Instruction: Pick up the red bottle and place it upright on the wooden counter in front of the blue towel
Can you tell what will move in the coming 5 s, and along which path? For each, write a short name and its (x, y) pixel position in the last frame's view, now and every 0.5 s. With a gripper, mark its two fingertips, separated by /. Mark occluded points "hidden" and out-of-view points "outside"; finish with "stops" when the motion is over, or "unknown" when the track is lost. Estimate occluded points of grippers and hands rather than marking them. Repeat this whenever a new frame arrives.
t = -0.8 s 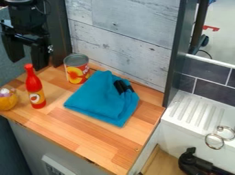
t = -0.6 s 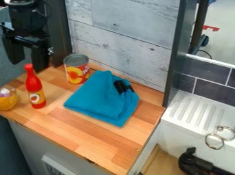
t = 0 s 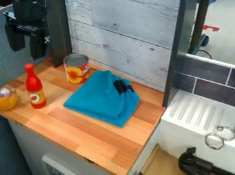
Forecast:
red toy ketchup bottle: (35, 90) (35, 90) (35, 90) (35, 90) (35, 90) (42, 76) (62, 90) (85, 113) (94, 122) (97, 124) (99, 125)
black robot gripper: (18, 50)/(39, 58) (16, 54)/(34, 62) (16, 60)/(32, 68) (19, 70)/(34, 77) (21, 73)/(32, 77) (29, 60)/(37, 63) (50, 74)/(58, 78) (73, 97)/(80, 101) (81, 104)/(88, 110) (84, 108)/(94, 117) (82, 101)/(97, 115)

